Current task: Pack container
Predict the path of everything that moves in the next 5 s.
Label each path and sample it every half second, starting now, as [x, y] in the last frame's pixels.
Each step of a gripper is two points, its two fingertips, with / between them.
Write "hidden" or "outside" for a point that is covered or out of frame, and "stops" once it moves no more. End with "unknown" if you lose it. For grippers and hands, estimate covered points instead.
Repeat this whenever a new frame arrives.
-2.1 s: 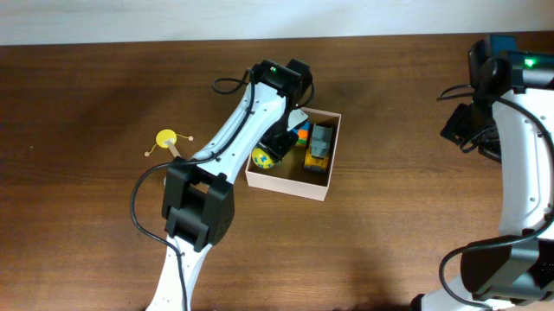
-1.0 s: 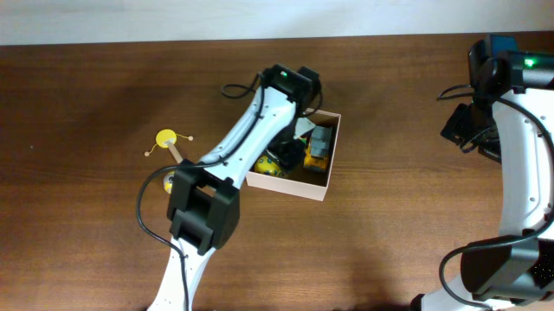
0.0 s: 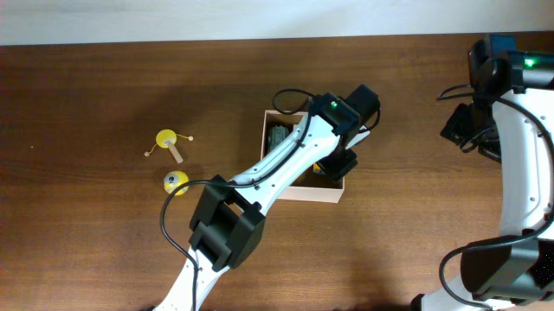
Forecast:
robot's left gripper: [314, 151]/[336, 173] [313, 144]/[338, 163] [319, 145]/[346, 159] [321, 143]/[350, 153] [309, 145]/[338, 154] [225, 117]/[258, 122] [152, 126]/[188, 124] [168, 171]/[202, 170] [166, 172]/[200, 172] [163, 184]/[196, 185] [159, 185]/[192, 184]

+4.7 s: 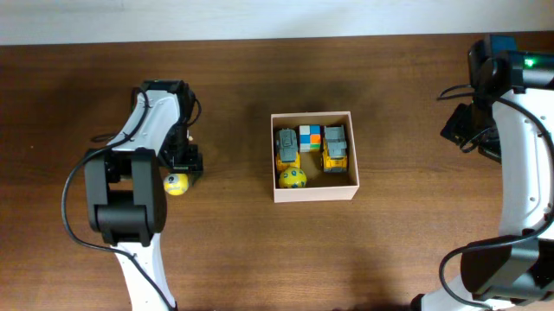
yellow ball with eye: [176, 182] [176, 182] [178, 183] [180, 182] [204, 169] [261, 138] [307, 161] [315, 166] [316, 171] [318, 177] [318, 178]
robot's left gripper: [159, 186]/[192, 185] [161, 184]/[193, 183] [168, 184]/[190, 183] [172, 186]/[189, 185] [187, 162]/[203, 159] [252, 121]/[267, 124] [309, 155]/[323, 167] [311, 151]/[329, 168] [311, 145]/[334, 167] [280, 133]/[307, 152] [180, 119]/[214, 117]

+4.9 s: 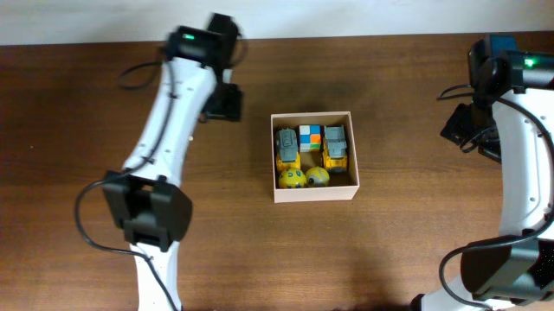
yellow rattle drum with wooden handle: hidden hidden [169, 143] [169, 143] [169, 143] [169, 143] [169, 143] [169, 146] [169, 148] [169, 139] [200, 141]
robot's left gripper: [192, 118]/[226, 119] [178, 145]/[208, 134] [176, 156]/[203, 138] [165, 152]/[190, 134] [169, 166]/[194, 150] [167, 161]/[187, 148] [171, 158]/[181, 151] [175, 162]/[180, 158] [175, 164]/[180, 161] [173, 153]/[178, 151] [195, 128]/[201, 127]

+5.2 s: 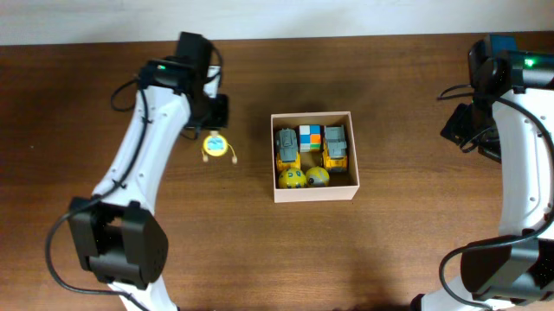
yellow rattle drum with wooden handle: [216, 143] [247, 164] stops
robot's left gripper: [214, 124]/[221, 124] [258, 137]/[265, 140] [241, 130]/[255, 135] [237, 133]/[252, 139] [241, 140]/[254, 149] [242, 139]/[253, 152] [243, 145]/[253, 159] [249, 146]/[259, 160] [246, 129]/[260, 139] [217, 150]/[239, 150] [235, 160]/[254, 156]

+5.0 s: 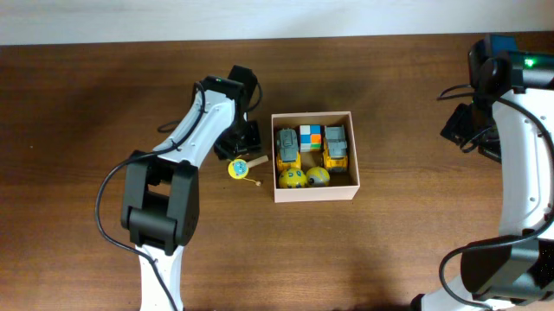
yellow rattle drum with wooden handle: [244, 167] [246, 167] [248, 166] [247, 167] [246, 168] [241, 169] [224, 168] [212, 167] stops
robot's left gripper: [235, 160]/[254, 156] [239, 166]/[255, 156] [246, 162]/[258, 151] [243, 166]/[257, 153] [226, 173]/[240, 161] [216, 174]/[232, 162] [188, 177]/[204, 164] [174, 167]/[200, 155] [186, 143]/[218, 144] [218, 148]/[238, 144] [227, 159]/[240, 138]

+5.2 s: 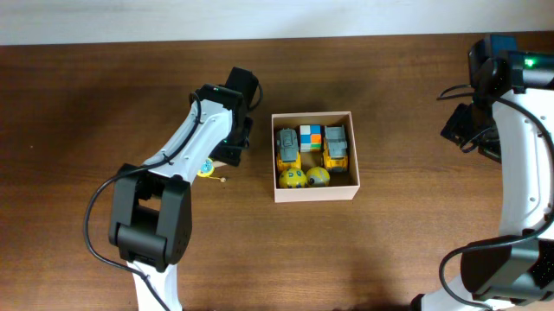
yellow rattle drum with wooden handle: [211, 166] [211, 166] [211, 166] [209, 167] [210, 172] [209, 178] [208, 177] [215, 157] [222, 150] [223, 143] [223, 129]
robot's left gripper: [228, 162]/[236, 138] [224, 177]/[224, 141] [219, 176]/[217, 143] [221, 175]/[219, 149] [216, 187]/[218, 169] [218, 185]/[218, 181] [217, 186]/[218, 181] [220, 163]/[225, 160] [222, 159]/[226, 159] [223, 158]/[227, 158] [225, 134]/[229, 135]

